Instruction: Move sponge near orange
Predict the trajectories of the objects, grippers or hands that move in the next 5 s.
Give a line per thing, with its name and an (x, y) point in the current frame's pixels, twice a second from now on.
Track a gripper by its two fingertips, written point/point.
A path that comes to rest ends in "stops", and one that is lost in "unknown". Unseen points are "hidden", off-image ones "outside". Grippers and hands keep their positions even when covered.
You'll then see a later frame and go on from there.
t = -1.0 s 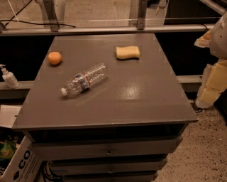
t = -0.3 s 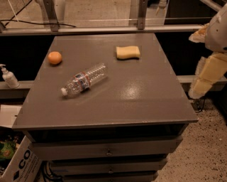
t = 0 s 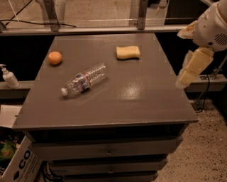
yellow sponge: (128, 53) (128, 53) (128, 53) (128, 53) (128, 53) (128, 53) (128, 53) (128, 53) (128, 52) (122, 51) (117, 49)
robot gripper: (179, 86)/(178, 34) (159, 78)/(161, 34) (149, 73)/(152, 33) (145, 70)/(148, 32) (140, 67)/(144, 31) (133, 63)/(141, 31) (129, 62)/(140, 33) (128, 62)/(138, 38) (127, 58)/(133, 44) (123, 56)/(127, 44) (118, 54)/(121, 44)

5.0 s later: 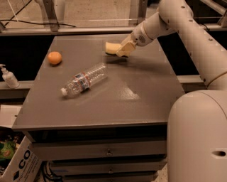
yellow sponge: (117, 49) (105, 50) (94, 53) (88, 53) (82, 54) (77, 55) (75, 58) (77, 57) (79, 55) stops
robot gripper: (118, 54)/(121, 44) (107, 56)/(109, 44) (97, 58)/(97, 45) (91, 58)/(91, 46) (85, 59)/(85, 47) (81, 60)/(80, 48) (78, 62)/(78, 50) (80, 62)/(79, 49) (83, 60)/(82, 46) (83, 65)/(85, 38) (88, 64)/(93, 32)

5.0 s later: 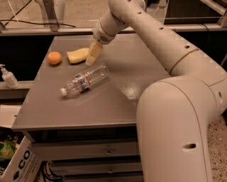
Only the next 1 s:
robot gripper: (88, 64)/(93, 32) (99, 57)/(107, 27) (110, 52)/(122, 23)

